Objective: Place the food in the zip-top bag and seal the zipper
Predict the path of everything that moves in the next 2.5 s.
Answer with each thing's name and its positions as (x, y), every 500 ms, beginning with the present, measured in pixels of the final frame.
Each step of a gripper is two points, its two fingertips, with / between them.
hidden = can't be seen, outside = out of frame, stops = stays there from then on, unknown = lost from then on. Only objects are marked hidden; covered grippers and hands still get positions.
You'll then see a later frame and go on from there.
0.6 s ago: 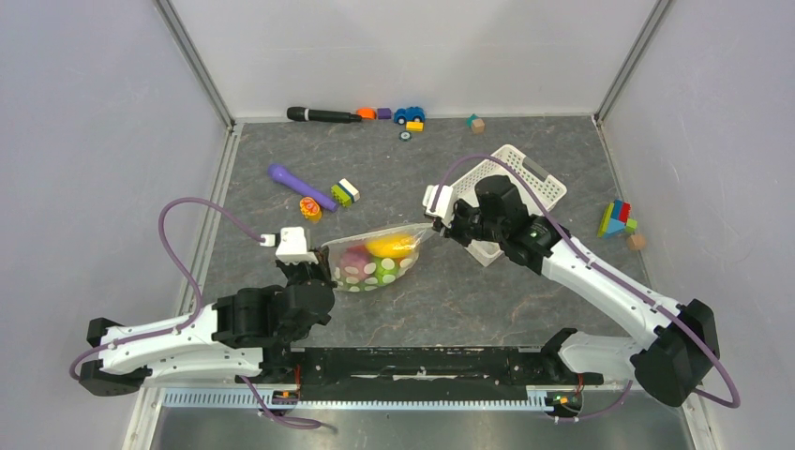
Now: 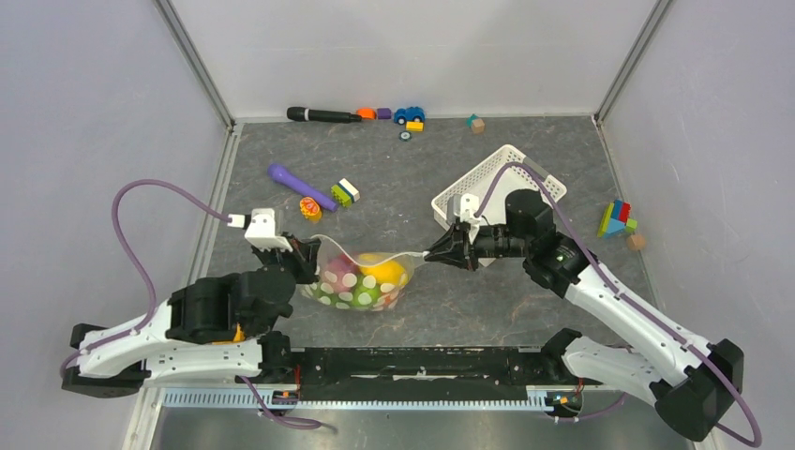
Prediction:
polka-dot zip-top bag with food: (358, 277) (362, 278) (380, 257) (376, 251) stops
robot's left gripper: (319, 239)/(319, 239) (325, 234)/(325, 234) (322, 230)/(357, 224) (292, 224)/(329, 212) (281, 231)/(317, 218) (277, 235)/(313, 221)
robot's right gripper: (425, 255)/(425, 253) (426, 239)/(427, 238) (433, 217)/(457, 205) (501, 194)/(539, 193) (564, 208)/(600, 224) (563, 211)/(598, 226)

